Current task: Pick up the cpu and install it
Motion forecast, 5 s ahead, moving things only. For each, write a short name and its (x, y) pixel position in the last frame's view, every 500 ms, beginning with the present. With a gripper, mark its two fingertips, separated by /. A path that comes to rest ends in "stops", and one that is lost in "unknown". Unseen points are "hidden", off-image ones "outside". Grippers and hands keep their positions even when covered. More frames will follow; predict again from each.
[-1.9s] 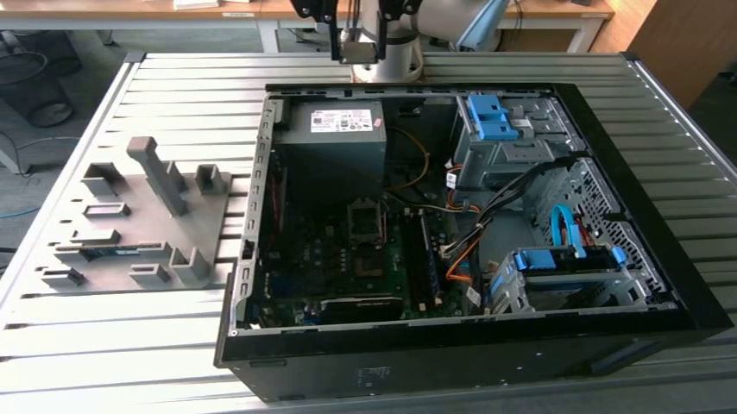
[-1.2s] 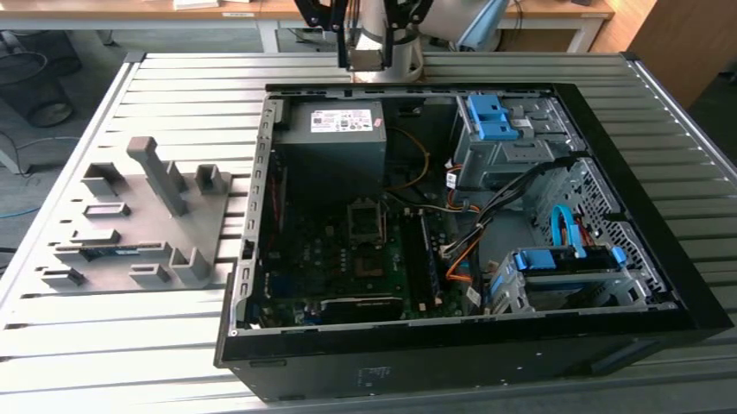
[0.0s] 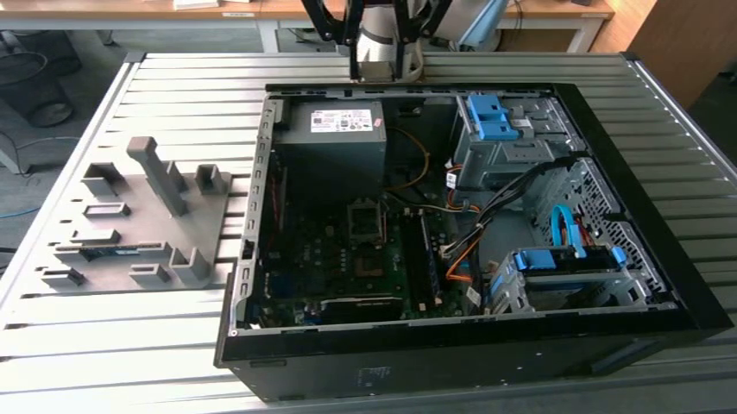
square silver CPU chip: (377, 71) (380, 76) (383, 80) (386, 84) (388, 91) (388, 102) (389, 117) (390, 133) (390, 145) (390, 154) (390, 163)
gripper: (395, 75)/(358, 77) (398, 79)/(362, 81) (402, 83)/(366, 85) (405, 87)/(369, 89) (406, 93)/(371, 95) (406, 103)/(372, 106) (408, 121)/(373, 123) (409, 138)/(374, 140) (409, 149)/(375, 151) (409, 158)/(375, 160) (409, 166)/(375, 168)

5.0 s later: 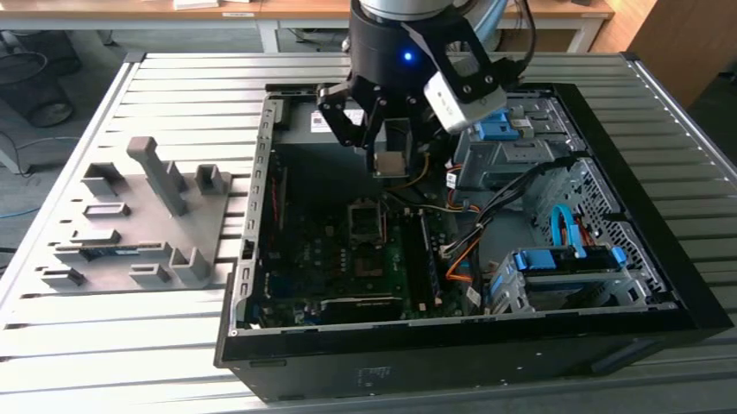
square silver CPU chip: (390, 163) (390, 171) (393, 177) (396, 183) (396, 184) (397, 185) (397, 185) (397, 186) (397, 190) (396, 193) (394, 197)
gripper: (409, 166)/(375, 168) (409, 173)/(375, 176) (411, 180)/(378, 182) (415, 185)/(382, 187) (415, 187)/(383, 189) (415, 187)/(383, 190) (415, 187)/(383, 190) (416, 188)/(383, 191) (416, 192)/(384, 195) (414, 195)/(382, 198) (414, 199)/(382, 202)

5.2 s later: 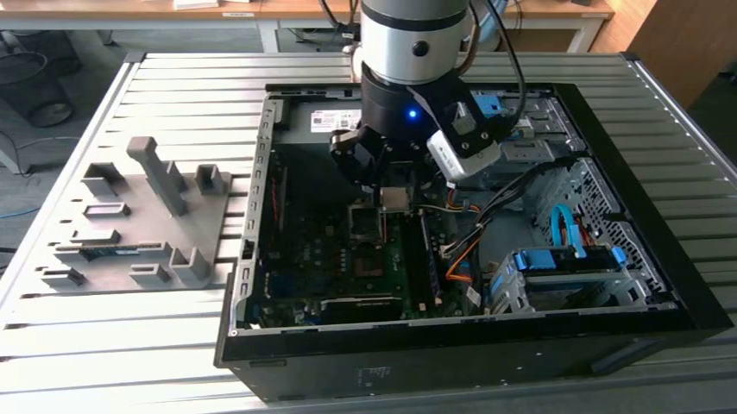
square silver CPU chip: (394, 199) (393, 201) (392, 203) (390, 205) (389, 207) (389, 209) stops
gripper: (413, 200)/(381, 203) (408, 203)/(377, 205) (408, 205)/(377, 208) (407, 207)/(376, 210) (407, 209)/(376, 211) (407, 211)/(376, 213) (406, 212)/(376, 215) stops

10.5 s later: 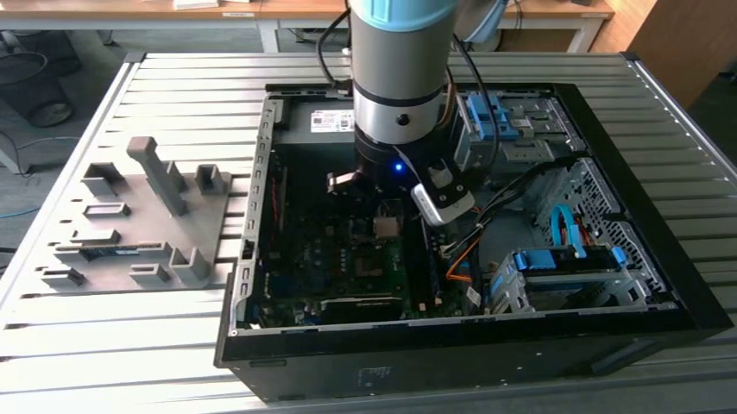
square silver CPU chip: (386, 227) (385, 229) (383, 232) (382, 234) (381, 237) (379, 242) (376, 248) (374, 253) (371, 259) stops
gripper: (404, 229)/(375, 231) (404, 230)/(375, 232) (403, 232)/(375, 234) (402, 235)/(374, 237) (400, 238)/(372, 241) (391, 242)/(364, 244) (389, 255)/(361, 258) (389, 260)/(361, 262) stops

